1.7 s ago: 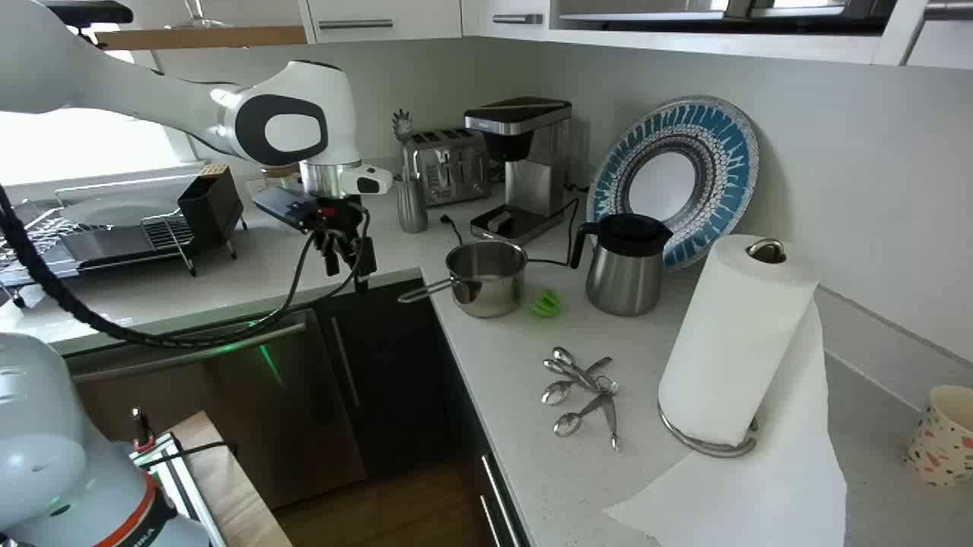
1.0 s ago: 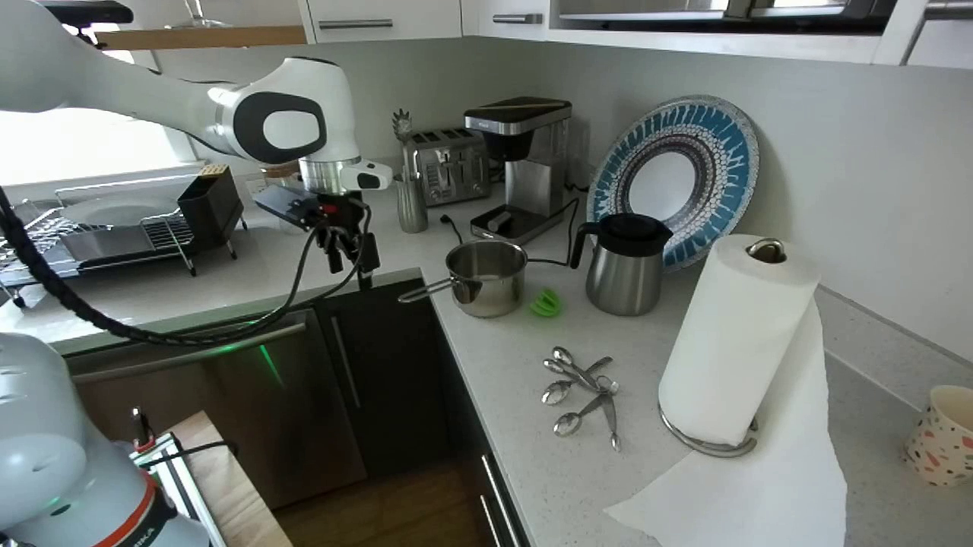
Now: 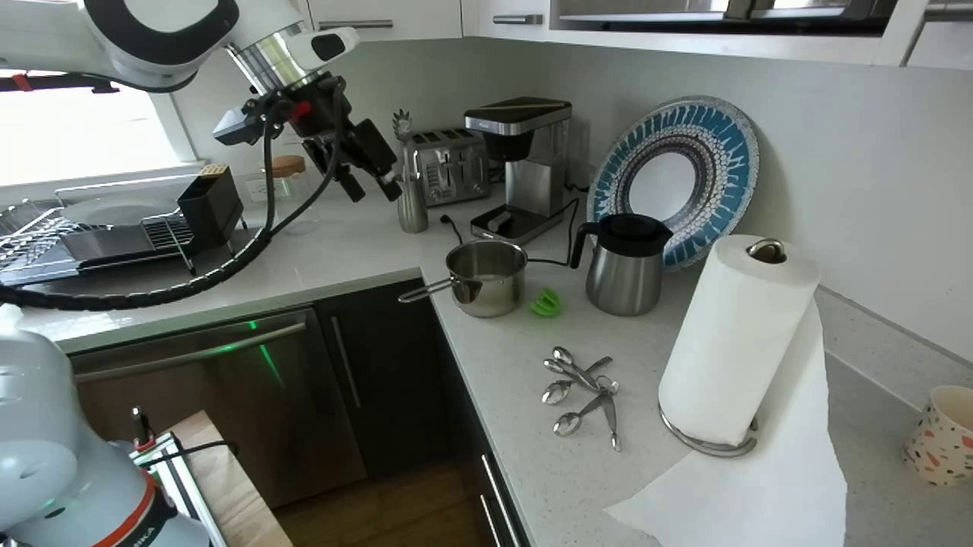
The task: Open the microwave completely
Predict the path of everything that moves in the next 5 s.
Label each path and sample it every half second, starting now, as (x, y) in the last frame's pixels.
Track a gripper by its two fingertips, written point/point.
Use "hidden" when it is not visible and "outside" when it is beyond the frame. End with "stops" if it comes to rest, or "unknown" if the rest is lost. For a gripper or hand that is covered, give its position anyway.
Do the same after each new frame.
gripper: (398, 198)/(363, 200) (437, 143)/(383, 139) (474, 111)/(400, 101) (514, 81)/(441, 89) (569, 24)/(475, 44) outside/(505, 20) outside outside (800, 24)/(675, 33) (730, 69)/(624, 63) (731, 53)/(625, 51)

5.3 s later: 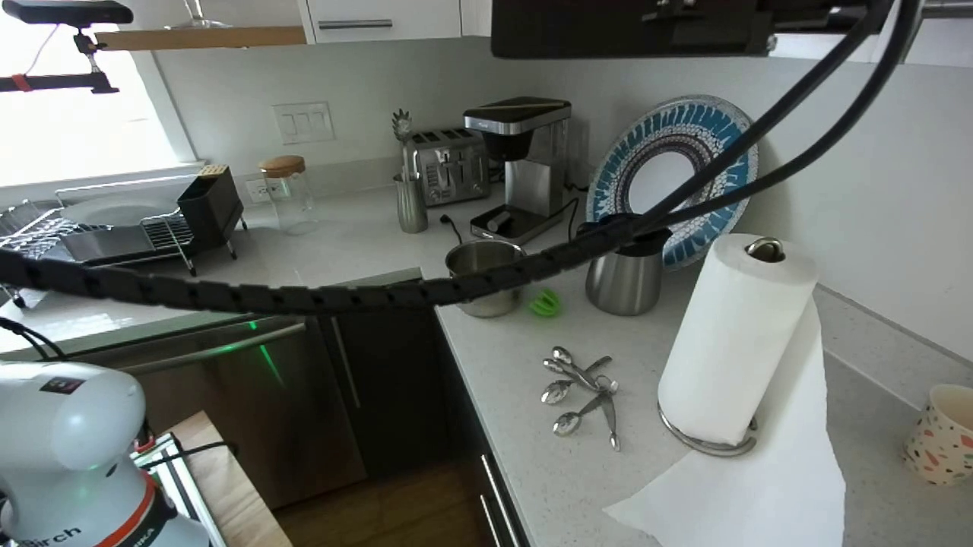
microwave door: hidden hidden (651, 9) (644, 9) (610, 9) (586, 10) (562, 10) (546, 11) stops
gripper: (737, 35)/(629, 40) (763, 29)/(656, 44) (745, 23)/(650, 44) (738, 14)/(646, 33) outside outside outside outside outside (566, 63)/(478, 47) (579, 33)/(491, 40)

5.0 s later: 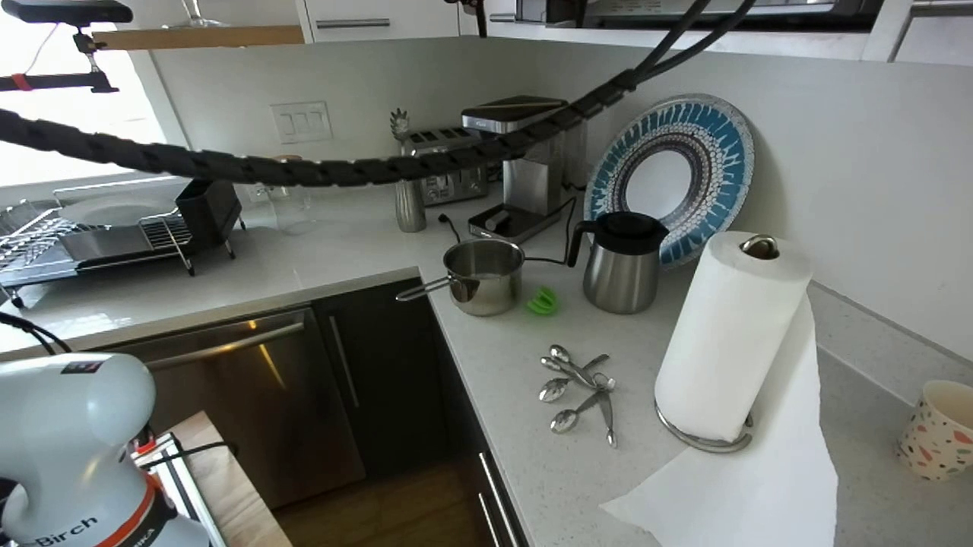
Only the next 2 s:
microwave door: (546, 11) (536, 11) (480, 12) (467, 11) (453, 11)
gripper: (579, 33)/(491, 40) (559, 18)/(483, 38) (456, 9)/(388, 19) outside outside

